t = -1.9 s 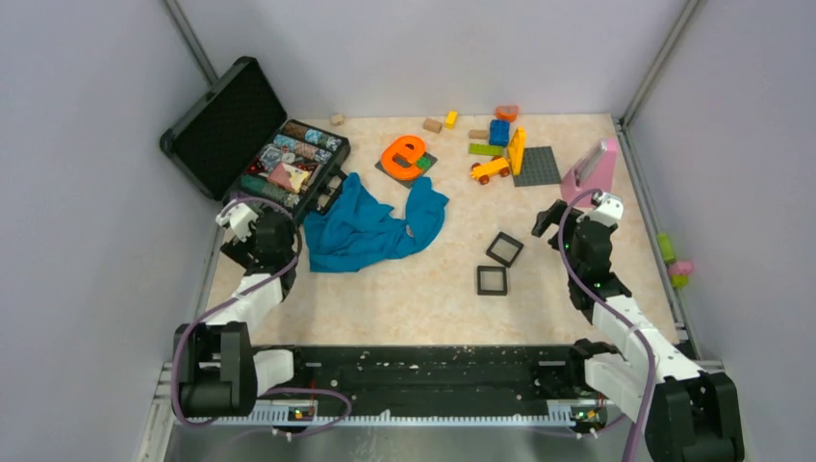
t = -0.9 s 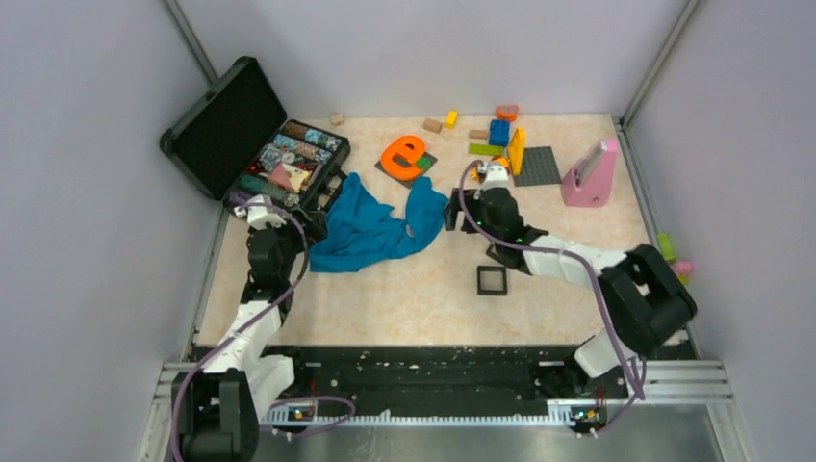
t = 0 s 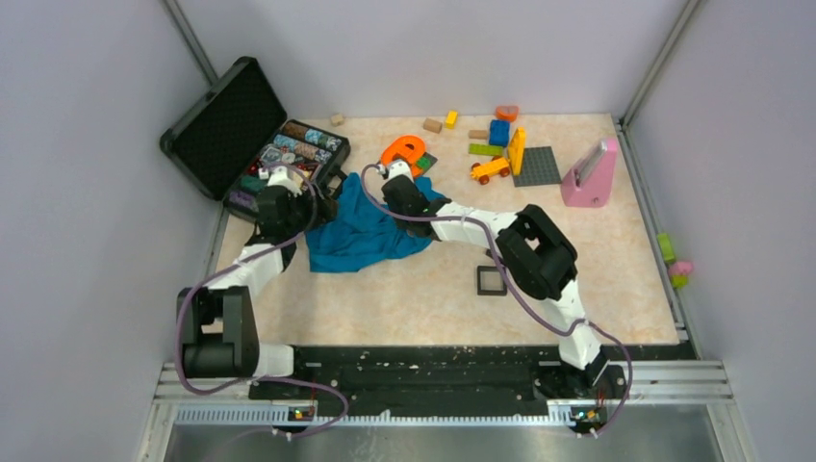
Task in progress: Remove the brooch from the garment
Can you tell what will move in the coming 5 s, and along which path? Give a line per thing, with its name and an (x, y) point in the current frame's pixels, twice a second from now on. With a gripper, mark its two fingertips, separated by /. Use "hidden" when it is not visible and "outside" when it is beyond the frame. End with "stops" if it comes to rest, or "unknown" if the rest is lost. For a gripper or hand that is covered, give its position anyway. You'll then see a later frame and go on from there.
blue garment: (374, 230) (371, 232) (368, 234) (388, 211) (359, 176) (389, 256) (396, 255) (395, 253) (395, 253) (397, 250) (406, 249)
round silvery brooch: hidden hidden (427, 235) (428, 200) (427, 176) (437, 247) (447, 254) stops
robot's left gripper: (312, 214)/(337, 204) (335, 214)/(359, 208) (353, 219)/(353, 219) (334, 169)/(334, 169) (279, 126)/(279, 126) (332, 210)/(344, 208) (331, 240)/(358, 232) (328, 306)/(352, 292) (332, 334)/(352, 322) (343, 316)/(345, 315) (357, 250)/(357, 250)
robot's right gripper: (399, 216)/(406, 213) (411, 209)/(411, 209) (436, 218)/(436, 218) (455, 189)/(455, 189) (469, 155)/(469, 155) (462, 233)/(462, 233) (465, 234)/(465, 234) (464, 228)/(464, 228) (463, 227)/(463, 227) (464, 225)/(464, 225) (466, 233)/(466, 233)

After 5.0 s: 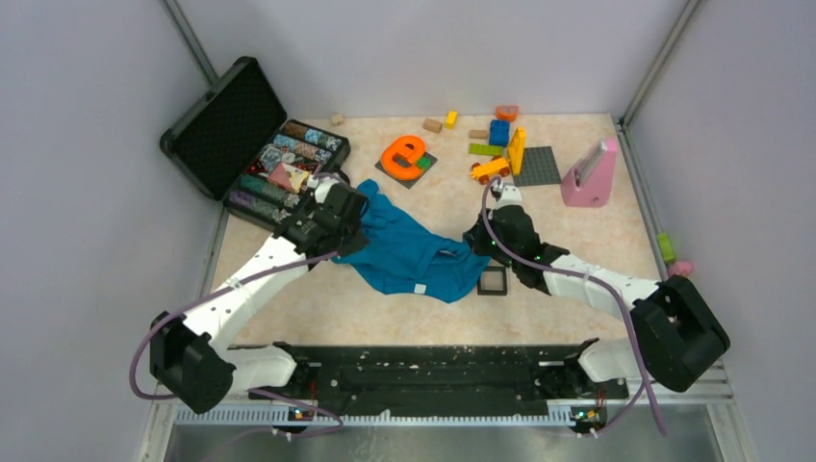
blue garment: (407, 249) (399, 230) (408, 216) (411, 221) stops
round silvery brooch: (447, 253) (447, 254) (454, 239) (463, 236) (464, 237) (464, 238) (465, 239) hidden hidden hidden (447, 233)
robot's left gripper: (358, 242)/(358, 242) (387, 127)/(387, 127) (395, 73)/(395, 73) (403, 106)/(432, 100) (416, 182)/(444, 187) (436, 219)/(461, 229) (445, 232)/(468, 245) (445, 233)/(469, 244) (449, 233)/(464, 237) (446, 234)/(446, 234) (443, 230)/(443, 230)
robot's right gripper: (466, 234)/(466, 234) (469, 241)/(469, 241) (474, 240)/(474, 240) (488, 233)/(488, 233) (478, 227)/(492, 228) (477, 239)/(489, 238) (480, 238)/(480, 238) (479, 234)/(479, 234) (471, 232)/(471, 232) (475, 236)/(475, 236) (472, 240)/(472, 240)

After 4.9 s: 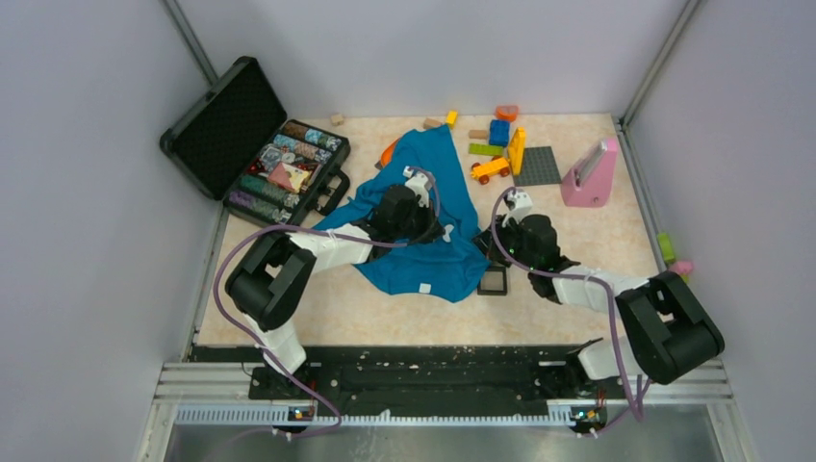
round silvery brooch: (447, 232) (446, 236) (450, 238) (451, 239) (452, 243) (451, 242) (450, 242) (447, 251) (443, 257) (438, 257) (435, 251)
robot's left gripper: (443, 230)/(443, 230) (442, 234)/(442, 234) (443, 235)/(443, 235) (434, 256)/(448, 259) (449, 238)/(458, 239) (447, 237)/(454, 237) (450, 242)/(451, 242) (449, 246)/(449, 246) (442, 257)/(442, 257) (439, 259)/(439, 259) (436, 246)/(436, 246)
robot's right gripper: (473, 238)/(473, 238) (472, 241)/(472, 241) (474, 238)/(474, 238) (471, 234)/(471, 234) (471, 234)/(471, 234) (471, 234)/(471, 234) (471, 234)/(471, 234) (472, 233)/(472, 233) (471, 235)/(473, 234) (450, 253)/(468, 236) (440, 263)/(451, 245)

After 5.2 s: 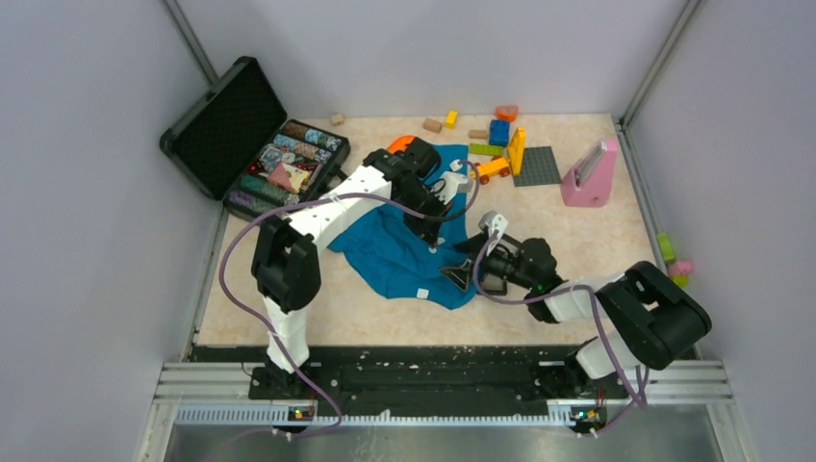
round silvery brooch: (435, 246) (435, 253) (433, 259) (433, 265) (432, 268) (431, 269) (431, 267) (429, 251) (429, 236) (430, 229) (434, 235)
robot's left gripper: (434, 246)/(434, 246) (435, 251)/(435, 251) (435, 257)/(435, 257) (436, 262)/(436, 262) (434, 264)/(434, 264) (433, 266)/(433, 266) (424, 242)/(444, 265) (400, 248)/(424, 264) (410, 228)/(422, 243) (424, 231)/(424, 231) (430, 239)/(430, 239)
robot's right gripper: (438, 266)/(452, 246) (440, 256)/(450, 242) (445, 251)/(445, 251) (440, 262)/(448, 248) (437, 270)/(441, 258) (436, 266)/(438, 261) (437, 266)/(437, 266) (436, 250)/(436, 250) (432, 235)/(432, 235) (434, 233)/(435, 231) (433, 239)/(445, 216)

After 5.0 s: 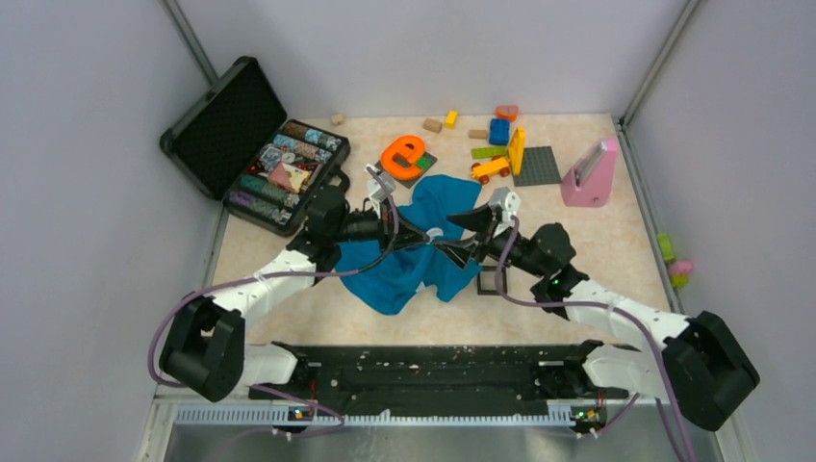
blue garment: (411, 248) (414, 250) (415, 250) (415, 250) (416, 250) (414, 254) (412, 258) (410, 262) stops
round silvery brooch: (433, 234) (437, 254) (436, 256) (434, 259) (432, 262) (430, 256) (427, 250) stops
robot's left gripper: (429, 237)/(429, 237) (432, 257)/(432, 257) (433, 261)/(433, 261) (433, 263)/(433, 263) (432, 263)/(433, 263) (421, 243)/(429, 266) (422, 234)/(429, 261) (424, 244)/(424, 249) (423, 251)/(423, 251) stops
robot's right gripper: (433, 239)/(445, 217) (442, 262)/(446, 242) (441, 271)/(442, 256) (440, 260)/(440, 248) (435, 258)/(435, 258) (439, 237)/(439, 237) (439, 236)/(439, 236) (431, 241)/(431, 241) (430, 242)/(430, 242) (428, 253)/(429, 243) (424, 254)/(424, 246)

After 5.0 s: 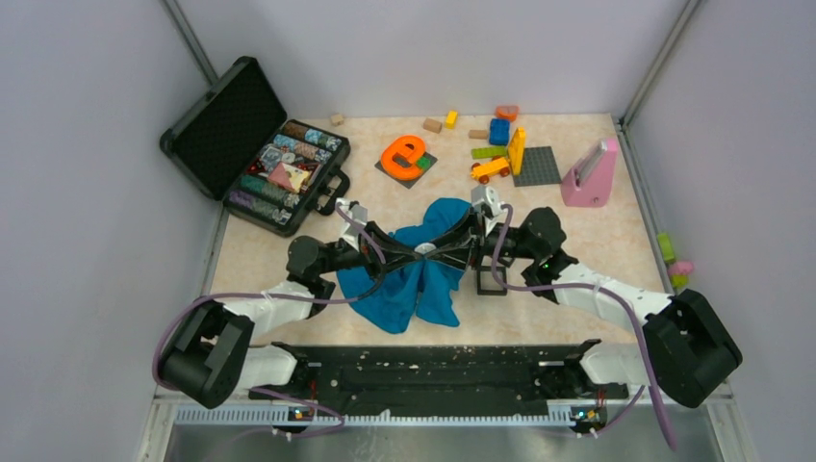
round silvery brooch: (425, 248) (423, 247) (422, 247) (423, 248) (426, 248) (420, 237) (419, 233) (423, 231) (427, 229) (423, 234) (428, 243)
robot's left gripper: (422, 254)/(422, 254) (421, 253)/(421, 253) (421, 253)/(421, 253) (422, 255)/(422, 255) (424, 253)/(424, 253) (416, 241)/(416, 241) (414, 240)/(414, 240) (419, 238)/(419, 238) (422, 234)/(422, 234) (419, 241)/(419, 241) (425, 250)/(425, 250)
robot's right gripper: (424, 254)/(424, 246) (424, 252)/(424, 249) (423, 250)/(423, 249) (422, 250)/(422, 249) (423, 264)/(426, 246) (428, 262)/(430, 256) (426, 256)/(426, 256) (427, 252)/(427, 252) (440, 249)/(440, 249) (436, 256)/(442, 245) (440, 248)/(443, 240)

